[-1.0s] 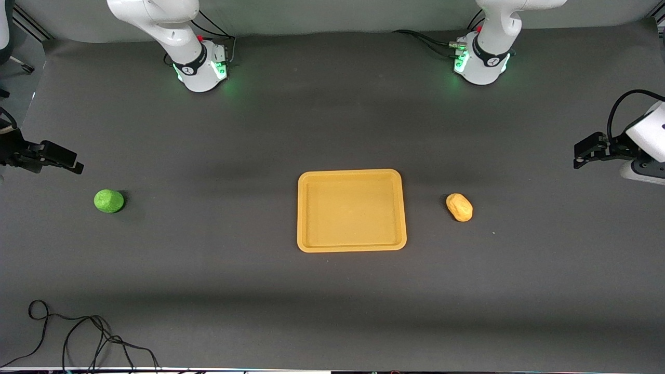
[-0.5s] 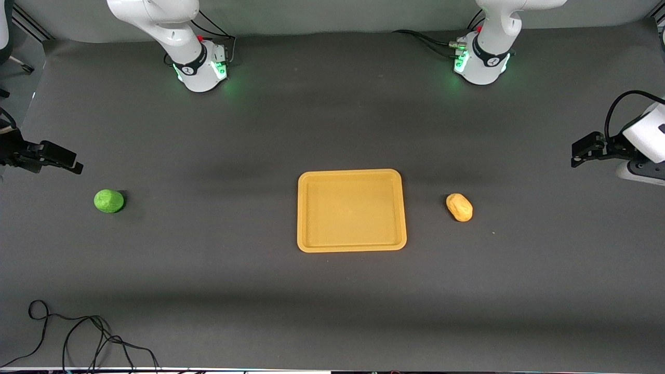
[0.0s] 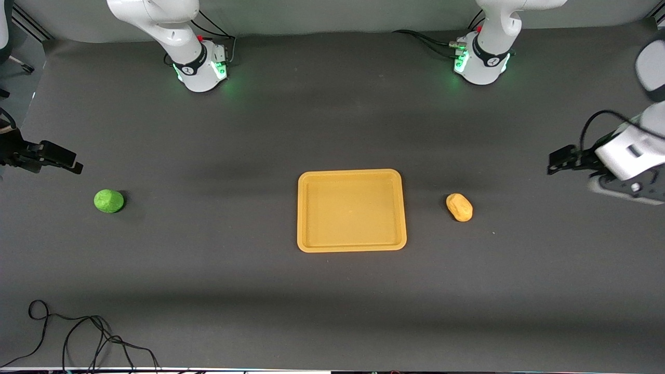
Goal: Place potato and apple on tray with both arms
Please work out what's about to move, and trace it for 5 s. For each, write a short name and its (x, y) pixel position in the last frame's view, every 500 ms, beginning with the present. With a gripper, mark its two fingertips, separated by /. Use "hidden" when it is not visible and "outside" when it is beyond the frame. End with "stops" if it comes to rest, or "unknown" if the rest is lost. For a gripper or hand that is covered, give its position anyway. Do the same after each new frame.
green apple: (109, 201) (109, 201) (109, 201) (109, 201) (109, 201) (109, 201) (108, 201) (97, 207) (56, 201) (39, 195) (71, 200)
yellow potato: (459, 207) (459, 207) (459, 207) (459, 207) (459, 209) (458, 214) hidden hidden hidden (387, 206) (387, 206)
robot's left gripper: (550, 172)/(589, 179) (494, 182)/(525, 190) (450, 181)/(479, 182) (444, 195)/(472, 193) (445, 207)/(468, 203) (442, 209)/(458, 207) (382, 196)/(399, 196) (379, 201)/(394, 202) (376, 202)/(394, 203) (377, 206)/(400, 207) (429, 199)/(462, 201)
robot's right gripper: (42, 169)/(79, 170) (25, 174)/(65, 176) outside/(0, 166) outside/(29, 171) (52, 186)/(80, 187) (85, 199)/(109, 199) (92, 200)/(115, 201) (95, 207)/(111, 207) (43, 204)/(63, 202) (24, 197)/(47, 194) (48, 204)/(71, 202)

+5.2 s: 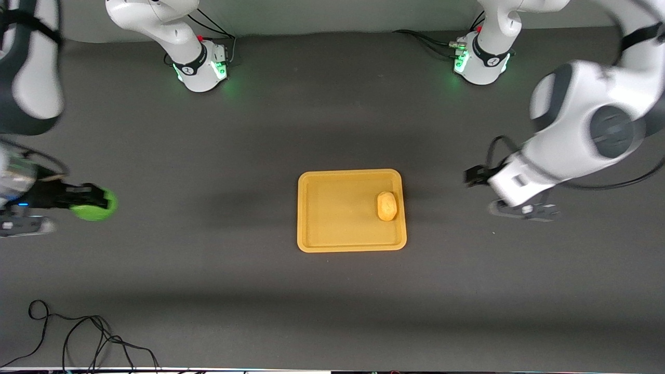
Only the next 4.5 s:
green apple: (93, 204) (217, 185) (336, 170) (354, 194) (345, 207) stops
robot's left gripper: (470, 184)/(506, 188) (525, 163)/(564, 170) (559, 152)/(602, 160) (572, 158)/(616, 165) (571, 160)/(616, 167) (570, 160)/(615, 167) (569, 160)/(613, 167) (572, 160)/(616, 167) (575, 159)/(618, 166) (578, 164)/(622, 171)
robot's right gripper: (80, 207)/(105, 205) (211, 189)/(236, 191) (325, 174)/(347, 177) (342, 196)/(361, 199) (335, 208)/(353, 210) (325, 209)/(353, 214) (288, 181)/(323, 189) (157, 174)/(194, 182) (76, 166)/(110, 170) (50, 167)/(88, 168)

